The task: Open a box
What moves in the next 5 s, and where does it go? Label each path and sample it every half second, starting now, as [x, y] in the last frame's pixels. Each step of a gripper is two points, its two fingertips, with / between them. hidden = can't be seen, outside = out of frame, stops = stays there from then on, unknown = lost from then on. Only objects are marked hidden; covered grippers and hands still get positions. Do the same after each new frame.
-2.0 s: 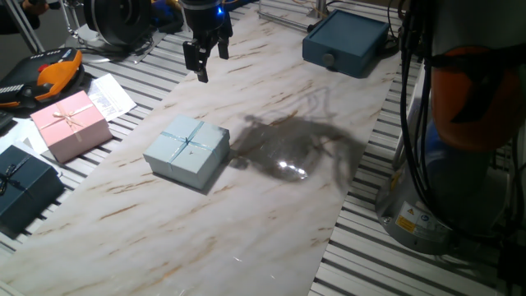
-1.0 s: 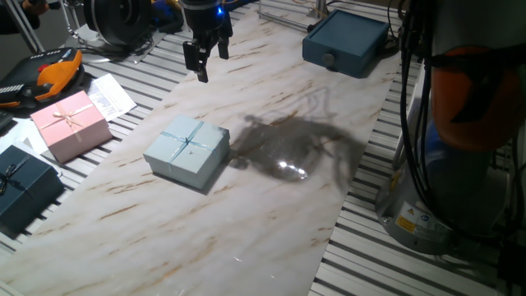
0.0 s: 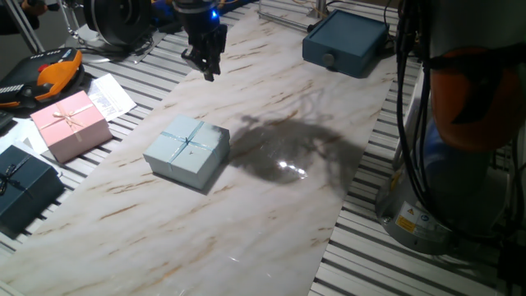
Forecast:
black two-finger gripper: [210, 80]/[217, 73] [209, 84]/[211, 82] [207, 92]/[209, 90] [204, 102]/[207, 101] [198, 108]/[201, 107] [185, 107]/[188, 107] [182, 109]/[185, 108] [182, 110]/[185, 109] [182, 111]/[185, 110] [180, 118]/[183, 117] [181, 126]/[184, 126]

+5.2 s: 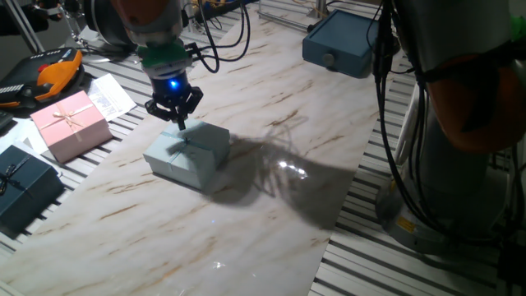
light blue box lid with ribbon: [187, 146] [187, 146] [187, 146] [187, 146] [187, 146] [187, 146] [187, 146] [188, 145] [188, 143] [187, 140] [184, 135]
black two-finger gripper: [181, 130]/[184, 129] [176, 135]/[190, 131] [175, 140]/[195, 134] [177, 144]/[199, 136] [181, 146]/[198, 140] [184, 147]/[197, 143] [188, 147]/[195, 144] [189, 144]/[193, 143] [188, 141]/[192, 139] [187, 137]/[191, 136] [184, 132]/[188, 131]

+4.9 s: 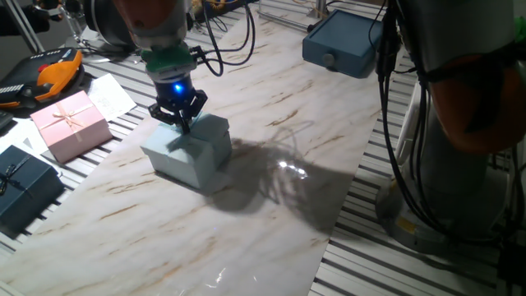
light blue box lid with ribbon: [185, 136] [183, 131] [182, 126] [186, 115] [193, 105] [204, 98] [208, 97] [209, 97] [211, 95] [216, 93] [220, 95]
black two-finger gripper: [185, 133]/[189, 132] [182, 128]/[186, 126] [181, 120]/[185, 119] [185, 109]/[189, 108] [192, 98]/[196, 97] [203, 92]/[207, 91] [207, 90]/[211, 90] [208, 90]/[212, 90] [209, 88]/[213, 88] [214, 86]/[217, 85] [219, 89]/[222, 88]

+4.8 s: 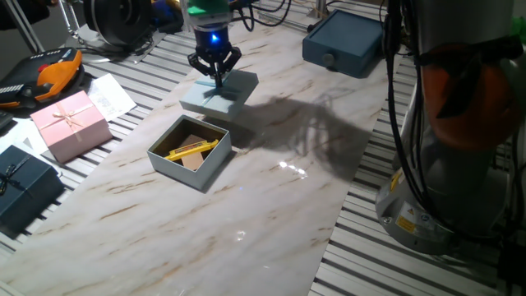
light blue box lid with ribbon: [219, 94] [221, 98] [221, 103] [222, 108] [223, 112] stops
black two-finger gripper: [218, 87]/[221, 86] [220, 91]/[224, 90] [220, 96]/[224, 95] [221, 101]/[225, 100] [222, 104]/[225, 103] [219, 106]/[228, 106] [217, 100]/[230, 98] [217, 92]/[224, 90] [215, 83]/[219, 81] [208, 72]/[211, 71] [208, 72]/[211, 71]

